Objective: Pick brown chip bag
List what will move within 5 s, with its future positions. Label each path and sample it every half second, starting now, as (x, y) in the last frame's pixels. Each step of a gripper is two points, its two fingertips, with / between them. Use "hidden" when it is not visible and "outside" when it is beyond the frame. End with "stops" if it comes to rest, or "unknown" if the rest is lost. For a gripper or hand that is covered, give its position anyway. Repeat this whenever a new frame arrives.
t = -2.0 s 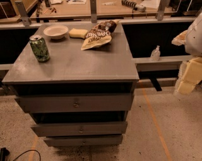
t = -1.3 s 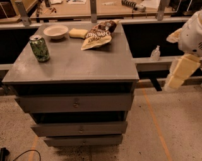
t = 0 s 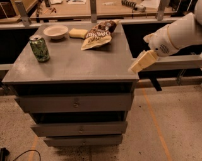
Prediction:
robot gripper with yellow fingers: (131, 73)/(129, 70) (117, 62)/(115, 59) (113, 55)/(112, 52) (107, 51)/(106, 48) (99, 42)/(98, 39) (93, 38)/(93, 34) (88, 37)/(90, 33) (89, 38)/(92, 33) (90, 39)/(93, 34) (92, 38)/(93, 35) (92, 38)/(93, 35)

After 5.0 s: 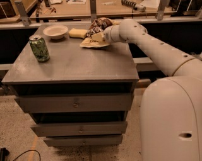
brown chip bag: (99, 33) (99, 33) (99, 33) (99, 33) (99, 33) (99, 33) (99, 33) (99, 33) (99, 32) (98, 30) (96, 26)
robot gripper with yellow fingers: (92, 38)/(93, 35) (92, 38)/(93, 35) (92, 38)/(93, 35) (92, 38)/(93, 35) (92, 38)/(93, 35) (92, 38)/(93, 35) (92, 38)/(93, 35) (92, 38)/(93, 35) (92, 36)/(93, 34) (92, 34)/(93, 32) (90, 29)/(91, 27)

